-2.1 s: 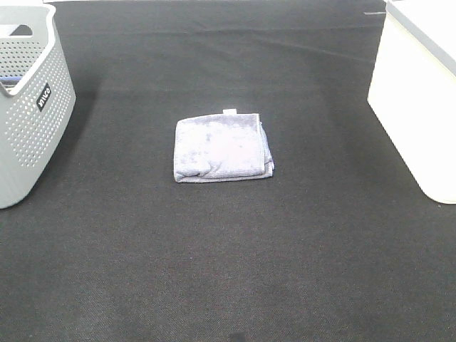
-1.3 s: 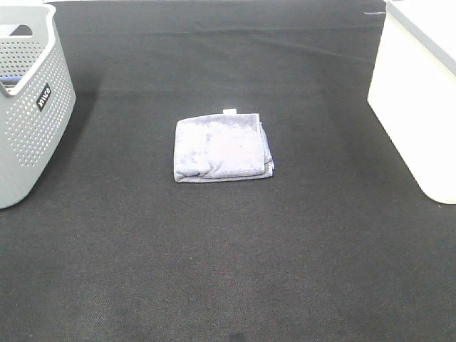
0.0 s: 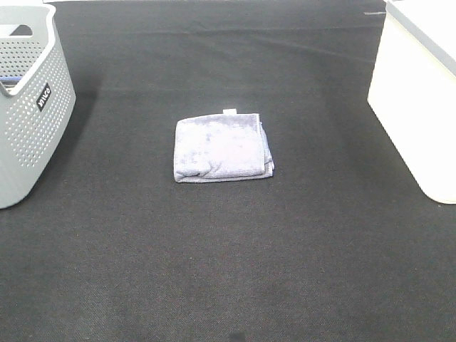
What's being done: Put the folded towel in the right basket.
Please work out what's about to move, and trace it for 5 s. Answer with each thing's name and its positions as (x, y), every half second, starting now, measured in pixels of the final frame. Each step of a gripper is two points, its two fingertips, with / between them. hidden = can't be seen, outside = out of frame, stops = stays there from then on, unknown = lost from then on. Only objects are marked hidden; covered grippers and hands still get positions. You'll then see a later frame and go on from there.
black robot gripper: outside outside outside outside outside outside (322, 31)/(368, 32) (287, 80)/(327, 87) (264, 110)/(299, 119) (252, 123)/(285, 128) (240, 136)/(270, 138)

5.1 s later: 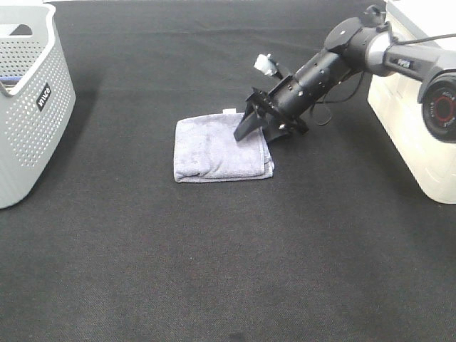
folded lavender towel: (222, 148) (241, 109) (262, 63) (308, 11) (397, 11) hidden hidden hidden hidden hidden hidden
black robot gripper: (237, 140)/(266, 141) (245, 95)/(260, 97) (260, 40)/(264, 44) outside outside outside outside outside outside outside outside

